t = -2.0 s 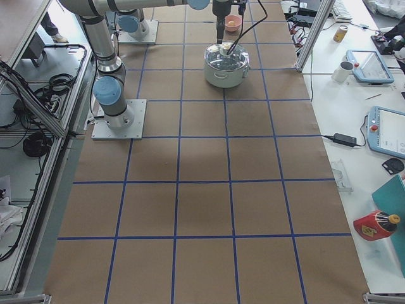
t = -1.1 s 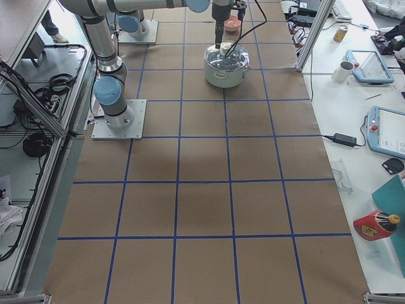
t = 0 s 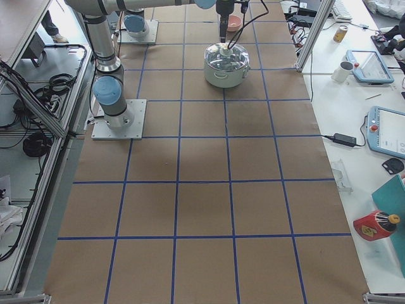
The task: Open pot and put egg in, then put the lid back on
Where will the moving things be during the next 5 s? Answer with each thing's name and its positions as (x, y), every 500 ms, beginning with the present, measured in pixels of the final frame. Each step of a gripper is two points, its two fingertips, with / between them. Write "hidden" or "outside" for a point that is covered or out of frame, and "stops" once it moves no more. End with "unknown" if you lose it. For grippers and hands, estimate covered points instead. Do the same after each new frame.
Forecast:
robot's left gripper: outside outside/(242, 3) (231, 6)/(241, 11) (227, 12)/(236, 18) (227, 15)/(235, 22) (227, 17)/(235, 24) (227, 20)/(235, 26) (227, 23)/(235, 29) (229, 26)/(233, 30) (230, 24)/(234, 27) (228, 14)/(233, 17)
robot's right gripper: (225, 31)/(223, 42) (226, 28)/(225, 39) (226, 37)/(225, 48) (226, 41)/(226, 52) (228, 43)/(227, 54) (228, 45)/(228, 55) (229, 46)/(228, 56) (229, 49)/(228, 55) (230, 43)/(229, 49) (231, 43)/(230, 51) (232, 54)/(232, 62)

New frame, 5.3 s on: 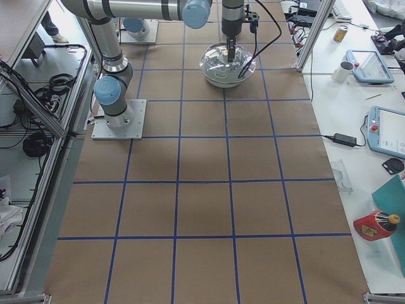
glass pot lid: (228, 63) (227, 63) (227, 64) (227, 65) (226, 65) (226, 65) (226, 66) (226, 66) (227, 62) (229, 55) (231, 49)
robot's left gripper: (227, 10)/(231, 13) (229, 15)/(232, 19) (223, 31)/(225, 35) (225, 48)/(225, 53) (225, 56)/(225, 60) (225, 59)/(225, 64) (224, 60)/(224, 65) (225, 47)/(226, 55) (224, 19)/(225, 28) outside outside
robot's right gripper: (230, 55)/(230, 62) (229, 56)/(230, 63) (229, 58)/(230, 65) (229, 58)/(230, 65) (229, 57)/(230, 64) (229, 57)/(230, 63) (229, 58)/(230, 64) (229, 58)/(230, 64) (229, 56)/(230, 63) (229, 49)/(231, 55) (232, 40)/(235, 45)

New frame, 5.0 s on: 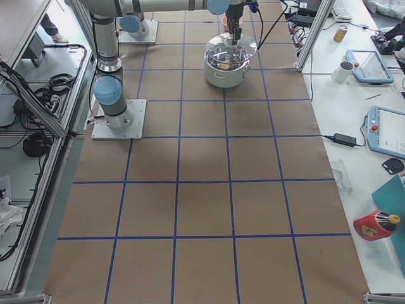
glass pot lid: (232, 48) (230, 49) (229, 51) (228, 53) stops
robot's right gripper: (232, 39)/(235, 45) (232, 41)/(235, 46) (229, 43)/(232, 49) (228, 45)/(231, 51) stops

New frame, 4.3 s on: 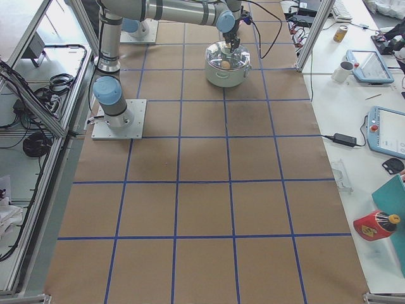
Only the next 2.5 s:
robot's right gripper: (228, 48)/(232, 53) (228, 48)/(232, 53) (226, 43)/(233, 52) (224, 40)/(230, 50) (227, 40)/(229, 52) (221, 35)/(222, 48)

